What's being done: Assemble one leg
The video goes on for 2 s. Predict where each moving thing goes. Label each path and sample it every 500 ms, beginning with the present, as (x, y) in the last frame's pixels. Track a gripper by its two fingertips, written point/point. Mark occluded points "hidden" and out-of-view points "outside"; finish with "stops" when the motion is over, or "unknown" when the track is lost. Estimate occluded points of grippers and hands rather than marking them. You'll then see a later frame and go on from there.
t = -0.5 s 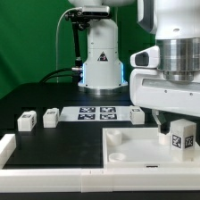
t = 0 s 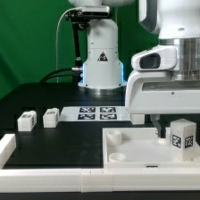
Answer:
white square tabletop: (153, 151) (153, 151) (144, 149) (135, 146) (129, 145)
white table leg with markers: (183, 141) (183, 141) (172, 140) (162, 140) (156, 140)
gripper: (166, 137)/outside (164, 139)/(198, 135) (174, 138)/(191, 137) (162, 135)/(178, 138) (148, 132)/(168, 140)

